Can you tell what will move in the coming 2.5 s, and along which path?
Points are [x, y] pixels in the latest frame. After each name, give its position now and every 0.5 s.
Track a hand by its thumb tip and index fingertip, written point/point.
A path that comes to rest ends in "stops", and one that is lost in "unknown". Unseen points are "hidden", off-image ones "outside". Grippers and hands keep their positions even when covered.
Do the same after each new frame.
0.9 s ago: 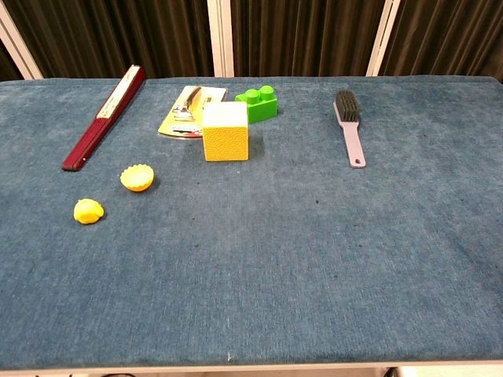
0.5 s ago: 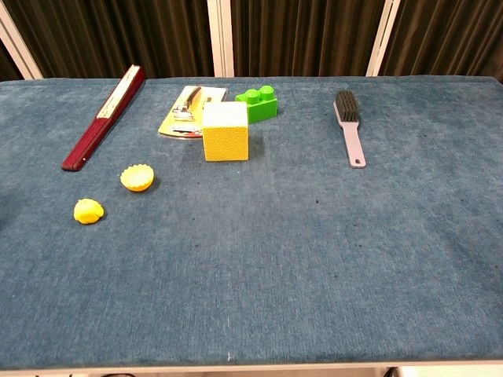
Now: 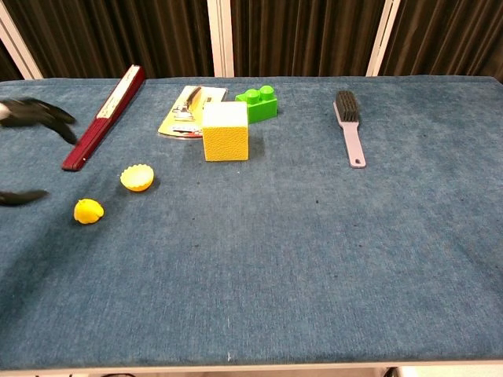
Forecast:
small yellow toy chick: [88, 211] [88, 211] [88, 206] [103, 180] [130, 161] [138, 165]
left robot hand: [46, 193]/[75, 142] [81, 223]/[102, 185] [82, 217]/[97, 190] [98, 192]/[109, 170] [126, 173]/[135, 152] [135, 176]/[143, 157]

